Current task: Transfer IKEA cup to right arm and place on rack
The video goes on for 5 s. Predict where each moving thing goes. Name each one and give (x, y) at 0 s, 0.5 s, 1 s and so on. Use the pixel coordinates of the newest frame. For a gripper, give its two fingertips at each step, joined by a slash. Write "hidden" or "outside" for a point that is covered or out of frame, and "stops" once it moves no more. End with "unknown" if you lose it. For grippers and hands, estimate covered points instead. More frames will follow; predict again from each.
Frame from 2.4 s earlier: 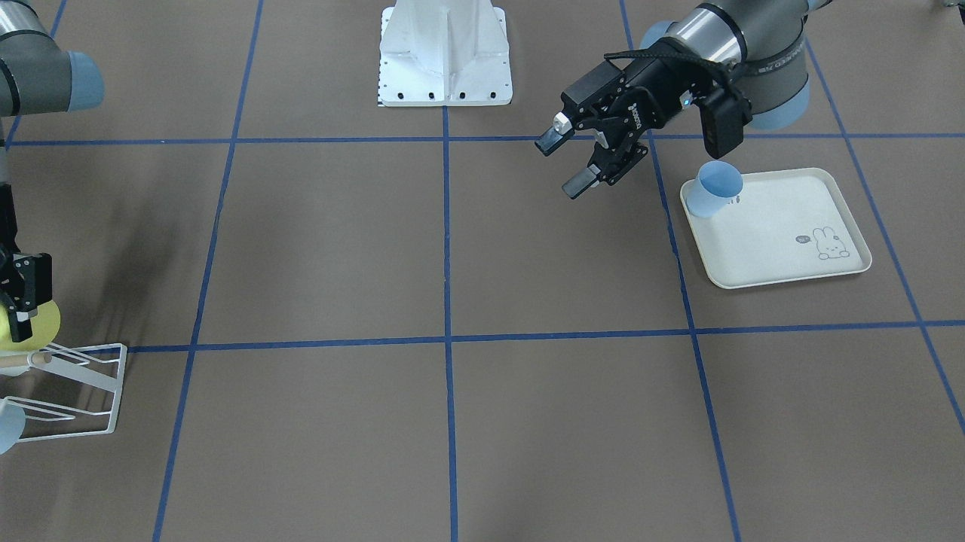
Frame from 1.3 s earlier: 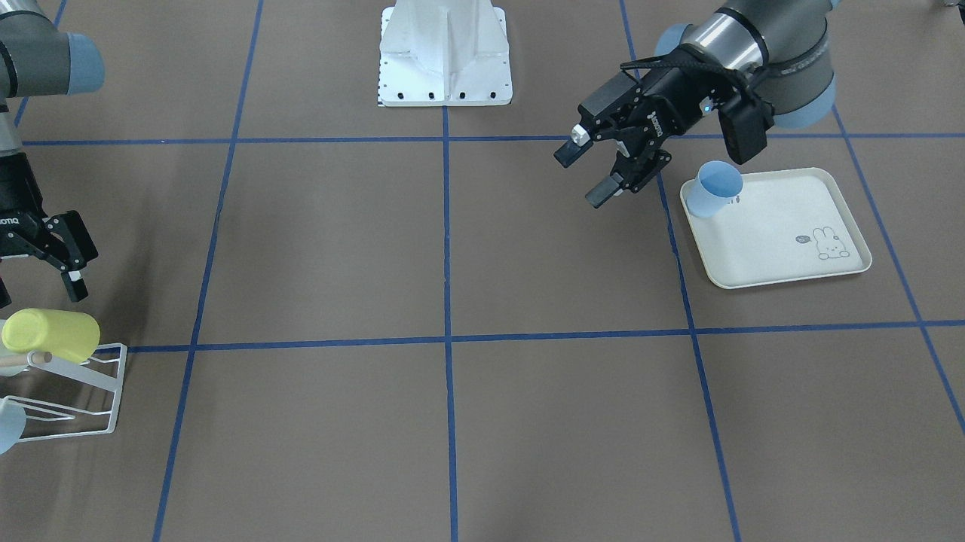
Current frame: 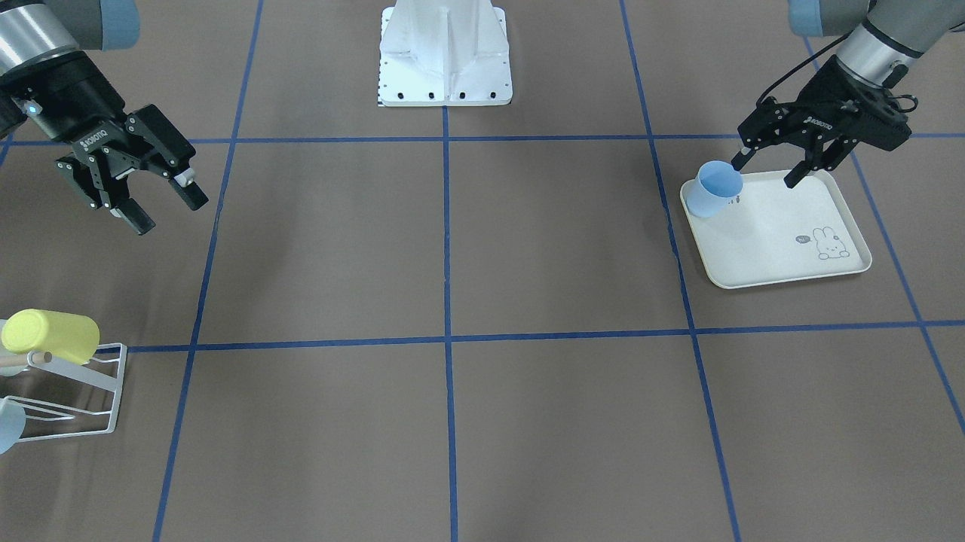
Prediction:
light blue cup: (713, 188) (713, 188) (713, 188) (713, 188) (713, 188) (732, 202) (756, 221) (735, 238) (666, 255) (596, 271) (585, 257)
robot's left gripper: (783, 180)/(733, 166) (765, 173)/(717, 164) (760, 178)/(718, 171) (753, 184)/(718, 178) (743, 187)/(723, 184) (736, 187)/(735, 187) (783, 201)/(782, 201) (770, 240)/(769, 240) (679, 263)/(678, 263) (605, 261)/(604, 261) (586, 247)/(587, 246)
robot's right gripper: (207, 207)/(158, 230) (219, 208)/(171, 231) (221, 210)/(173, 232) (221, 213)/(173, 234) (221, 213)/(173, 235) (222, 212)/(174, 235) (226, 208)/(179, 231) (227, 207)/(180, 230) (234, 204)/(190, 229) (273, 208)/(240, 236) (312, 201)/(298, 237)

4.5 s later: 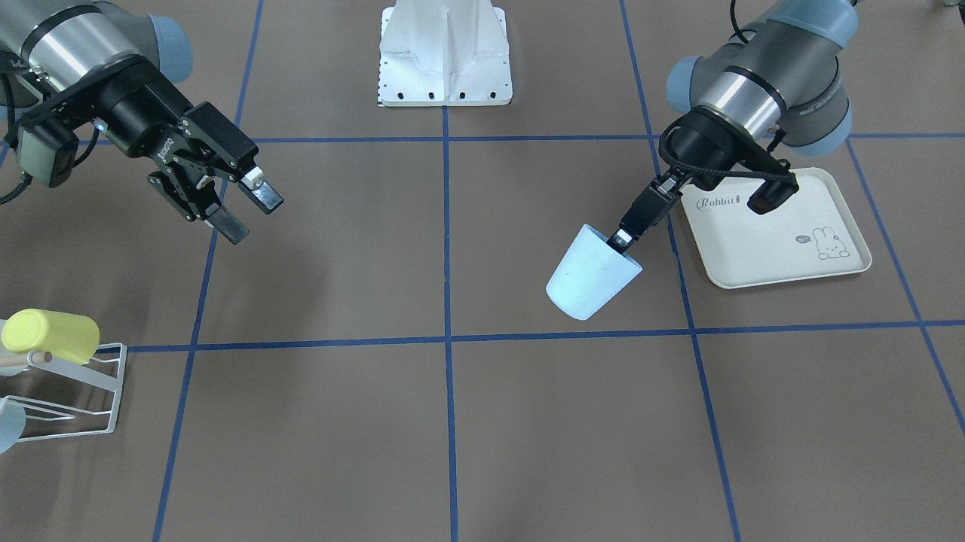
light blue cup: (591, 273) (585, 255) (546, 230) (484, 198) (434, 176) (410, 176) (394, 170) (385, 167) (380, 170) stops
robot's left gripper: (604, 261)/(604, 261) (584, 244)/(584, 243) (521, 205)/(521, 205) (463, 179)/(464, 179) (434, 178)/(434, 178) (413, 178)/(413, 178) (398, 170)/(398, 170) (382, 162)/(383, 162) (378, 166)/(378, 165) stops
robot's right gripper: (276, 209)/(243, 237) (315, 199)/(302, 236) (345, 175)/(343, 217) (355, 179)/(353, 219) (363, 179)/(360, 219) (369, 180)/(366, 219) stops

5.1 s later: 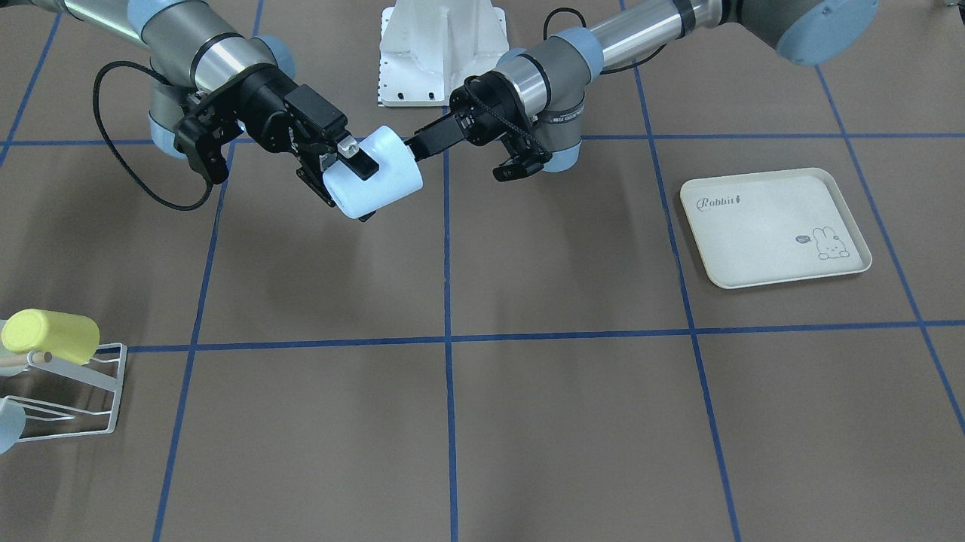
light blue cup: (374, 173) (373, 170) (354, 180) (294, 221) hidden hidden hidden hidden (6, 420) (11, 420) (18, 421)
robot's left gripper: (377, 170)/(378, 169) (375, 168)/(379, 167) (379, 170)/(398, 160) (392, 184)/(413, 168) (419, 211)/(426, 186) (468, 237)/(458, 210) (543, 224)/(520, 192) (567, 221)/(542, 188) stops
robot's right gripper: (373, 176)/(371, 216) (378, 186)/(376, 215) (374, 186)/(373, 215) (318, 220)/(320, 249) (182, 332)/(170, 348) (31, 422)/outside outside outside outside outside outside

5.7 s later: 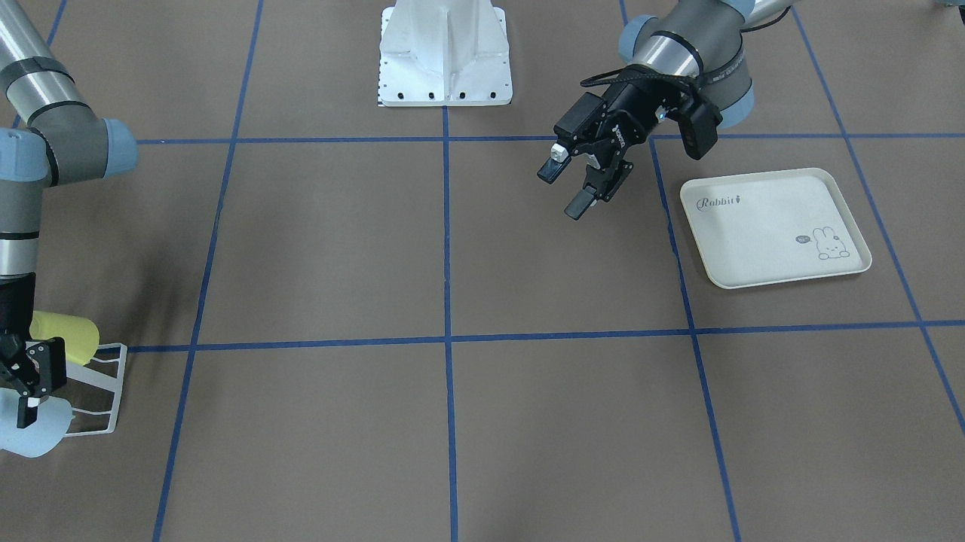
robot's left gripper: (568, 217)/(543, 183) (626, 227)/(583, 195) (802, 233)/(733, 203) outside/(892, 219) outside outside outside outside outside outside outside
robot's right gripper: (19, 427)/outside outside outside outside outside outside outside outside outside outside outside

